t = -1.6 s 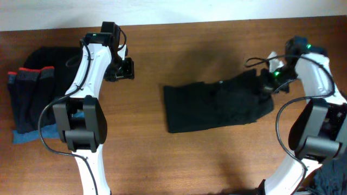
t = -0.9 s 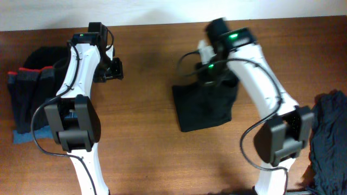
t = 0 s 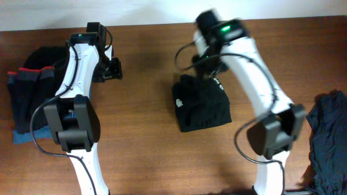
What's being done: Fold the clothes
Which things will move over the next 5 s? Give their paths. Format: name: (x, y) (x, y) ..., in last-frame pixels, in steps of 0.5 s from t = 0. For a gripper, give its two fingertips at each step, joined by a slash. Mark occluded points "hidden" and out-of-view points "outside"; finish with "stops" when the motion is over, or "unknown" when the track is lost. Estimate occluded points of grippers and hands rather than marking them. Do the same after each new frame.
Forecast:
black garment with white logo: (202, 104) (201, 105) (201, 105) (199, 105) (199, 105) (199, 105) (197, 105) (197, 105) (197, 105) (195, 105) (194, 106)
robot's left gripper: (106, 81)/(120, 79) (106, 81)/(120, 79) (106, 82)/(120, 79) (106, 82)/(120, 79) (106, 82)/(120, 79) (106, 81)/(121, 79) (106, 82)/(121, 79) (106, 82)/(121, 80) (106, 82)/(121, 80) (106, 82)/(121, 80) (113, 75)/(128, 73)
robot's right gripper: (197, 75)/(210, 72) (201, 78)/(209, 76) (178, 117)/(185, 114) (181, 86)/(189, 84) (223, 85)/(229, 83) (221, 122)/(226, 120) (228, 116)/(231, 114) (206, 71)/(220, 64) (201, 91)/(211, 84) (185, 98)/(196, 87) (184, 87)/(202, 79)

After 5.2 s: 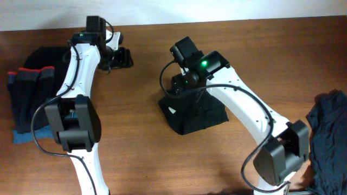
black garment with white logo: (194, 106) (194, 106) (194, 127) (196, 132) (196, 133) (196, 133) (194, 131) (184, 118) (182, 112) (183, 112) (184, 113)
robot's left gripper: (120, 65)/(134, 63) (129, 65)/(143, 64) (129, 65)/(143, 64) (129, 66)/(143, 65) (129, 66)/(143, 65) (128, 67)/(143, 66) (128, 67)/(143, 66) (128, 69)/(143, 68) (131, 78)/(147, 75) (148, 91)/(161, 88) (170, 107)/(183, 105)
robot's right gripper: (179, 89)/(197, 82) (173, 98)/(189, 93) (170, 127)/(189, 122) (175, 125)/(190, 115) (197, 100)/(213, 93) (217, 136)/(237, 131) (215, 146)/(234, 141) (201, 115)/(219, 108) (197, 95)/(214, 86) (198, 97)/(215, 87) (198, 98)/(215, 88)

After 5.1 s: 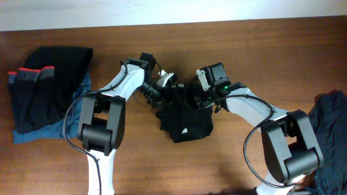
black garment with white logo: (185, 113) (185, 113) (186, 113) (187, 112) (183, 100) (147, 85) (95, 72) (65, 71) (42, 77) (36, 84) (35, 90)
robot's left gripper: (172, 108)/(185, 106) (161, 108)/(175, 102) (163, 116)/(180, 106) (176, 114)/(176, 114) (171, 100)/(172, 100) (136, 82)/(138, 82) (86, 68)/(87, 68) (54, 60)/(56, 60) (32, 70)/(34, 70) (20, 83)/(22, 82) (10, 88)/(27, 82)
robot's right gripper: (198, 99)/(216, 89) (198, 99)/(216, 89) (199, 99)/(216, 89) (199, 99)/(216, 90) (198, 81)/(218, 71) (203, 67)/(226, 55) (207, 71)/(231, 59) (207, 72)/(231, 60) stops

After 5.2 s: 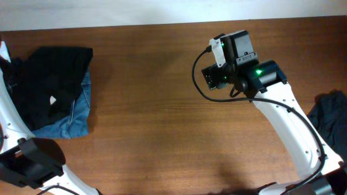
robot's left gripper: (10, 88)/(27, 82) outside (2, 71)/(9, 72) (13, 83)/(20, 83) outside/(32, 76) (25, 56)/(54, 50) (39, 64)/(65, 55) (58, 55)/(91, 54) (93, 64)/(124, 70) (85, 108)/(117, 111) (82, 132)/(114, 131)
robot's right gripper: (208, 74)/(232, 62) (216, 71)/(225, 66) (216, 72)/(226, 67) (215, 73)/(227, 67) (206, 69)/(232, 56) (229, 40)/(259, 33) (254, 63)/(284, 64) (257, 97)/(287, 99) (267, 118)/(301, 120) (264, 123)/(298, 125) (262, 124)/(295, 126)

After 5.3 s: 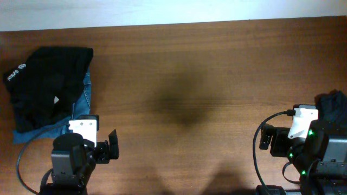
robot's left gripper: (82, 132)/(114, 131) (82, 132)/(114, 132) (82, 132)/(114, 132) (82, 132)/(114, 132) (82, 132)/(114, 132) (82, 132)/(114, 132) (82, 132)/(114, 132) (83, 135)/(115, 135) (82, 148)/(113, 145) (77, 125)/(108, 121) (79, 127)/(110, 124)
robot's right gripper: (262, 124)/(295, 126) (262, 126)/(295, 128) (253, 128)/(286, 124) (248, 117)/(280, 112) (240, 117)/(270, 112) (238, 120)/(267, 115) stops

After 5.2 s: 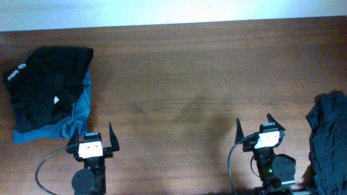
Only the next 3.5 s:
robot's left gripper: (78, 127)/(109, 124) (68, 131)/(99, 124) (76, 128)/(107, 125) stops

